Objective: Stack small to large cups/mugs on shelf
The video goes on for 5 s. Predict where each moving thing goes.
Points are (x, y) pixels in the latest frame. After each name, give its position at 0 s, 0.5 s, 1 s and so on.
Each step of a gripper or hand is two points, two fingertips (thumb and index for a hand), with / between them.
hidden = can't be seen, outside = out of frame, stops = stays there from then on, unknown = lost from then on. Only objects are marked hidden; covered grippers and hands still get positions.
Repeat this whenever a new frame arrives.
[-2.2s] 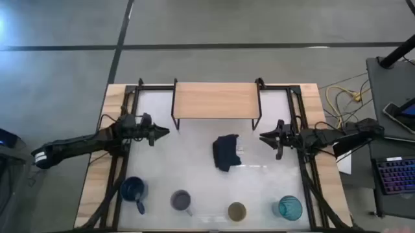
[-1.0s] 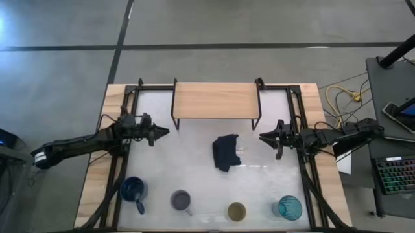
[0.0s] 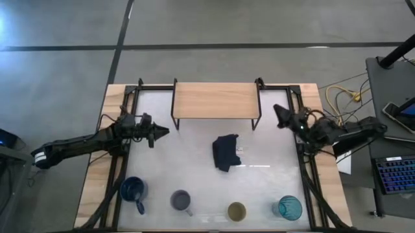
robot's right gripper: (274, 105)/(273, 106) (303, 80)/(305, 76) (293, 100)/(292, 96) (307, 152)/(307, 150) (296, 183)/(297, 181) (294, 202)/(295, 200) (299, 197)/(308, 194) (297, 200)/(307, 196) (295, 209)/(304, 205) (293, 206)/(301, 203) (290, 193)/(291, 193)

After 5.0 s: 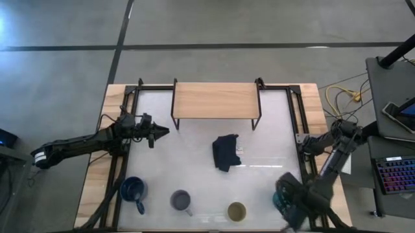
teal translucent cup: (286, 201) (260, 154) (242, 111) (243, 88) (256, 92) (252, 93) stops
robot's right gripper: (290, 193)/(291, 193) (267, 147)/(267, 147) (246, 96)/(246, 96) (249, 76)/(249, 76) (264, 89)/(264, 89) (255, 85)/(255, 85) (257, 88)/(257, 88) (259, 89)/(259, 89) (260, 88)/(261, 87) (258, 88)/(262, 85) (258, 87)/(262, 84)

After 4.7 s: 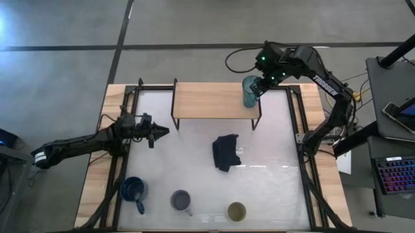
robot's left gripper: (169, 131)/(170, 133) (169, 131)/(170, 133) (169, 131)/(170, 133) (169, 131)/(170, 133) (169, 131)/(170, 133) (169, 131)/(170, 133) (170, 131)/(170, 132) (169, 124)/(169, 124) (168, 117)/(167, 117) (167, 119)/(166, 119) (167, 125)/(165, 126)
robot's right gripper: (257, 87)/(262, 84) (258, 87)/(263, 84) (256, 89)/(262, 85) (258, 80)/(264, 76) (254, 69)/(259, 64) (245, 79)/(247, 73) (238, 81)/(240, 74) (237, 84)/(239, 78) (237, 85)/(239, 79) (237, 87)/(239, 80) (233, 91)/(234, 84)

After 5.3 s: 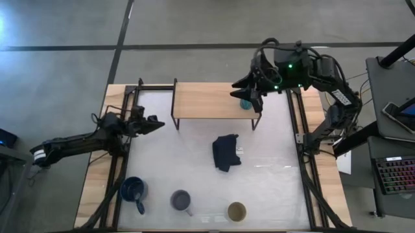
beige paper cup: (236, 212) (236, 212) (236, 212) (236, 212) (236, 212) (233, 205) (228, 196) (220, 158) (219, 116) (224, 101) (226, 104)
passerby's hand: outside outside outside outside outside outside (204, 1)/(202, 2) (137, 8)/(134, 12) (62, 26)/(59, 30) (19, 35)/(15, 39) outside
robot's left gripper: (167, 125)/(166, 126) (169, 126)/(168, 126) (171, 127)/(170, 127) (174, 130)/(173, 131) (174, 132)/(174, 133) stops
robot's right gripper: (230, 94)/(232, 87) (249, 138)/(251, 131) (257, 183)/(263, 179) (246, 207)/(252, 202) (237, 210)/(244, 205) (239, 207)/(243, 203) (239, 195)/(239, 195) (223, 150)/(223, 150) (233, 101)/(233, 101) stops

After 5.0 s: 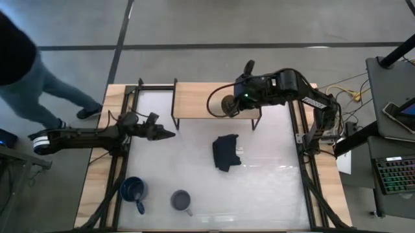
beige paper cup: (226, 104) (232, 79) (233, 66) (226, 71) (226, 83) (225, 92) (227, 92) (228, 94) (227, 95) (226, 96) (224, 97)
robot's left gripper: (175, 135)/(175, 135) (171, 129)/(170, 129) (175, 123)/(174, 124) (182, 125)/(181, 125) (184, 126)/(183, 126) (184, 128)/(183, 128) (184, 129)/(183, 129) (185, 127)/(184, 127) (188, 92)/(189, 92) (197, 86)/(197, 86) (199, 83)/(199, 83)
robot's right gripper: (235, 101)/(235, 101) (245, 75)/(245, 75) (240, 57)/(240, 57) (235, 65)/(235, 65) (233, 73)/(233, 73) (229, 85)/(229, 85) (233, 85)/(233, 85) (233, 85)/(233, 85) (234, 87)/(234, 87) (232, 88)/(232, 88) (230, 89)/(230, 89)

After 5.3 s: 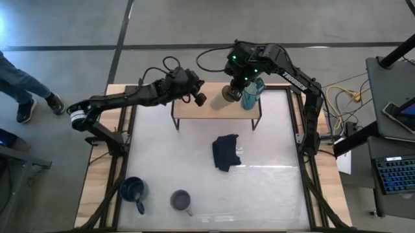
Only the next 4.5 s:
robot's left gripper: (203, 80)/(203, 80) (211, 84)/(211, 84) (212, 89)/(212, 89) (213, 88)/(213, 88) (216, 92)/(216, 92) (217, 92)/(217, 92) (215, 91)/(215, 91) (214, 99)/(214, 99) (217, 96)/(217, 96) (218, 95)/(218, 95)
robot's right gripper: (230, 89)/(230, 89) (229, 90)/(229, 90) (231, 86)/(231, 86) (232, 84)/(232, 84) (232, 85)/(232, 85) (229, 87)/(230, 86) (229, 82)/(230, 81) (230, 80)/(231, 79) stops

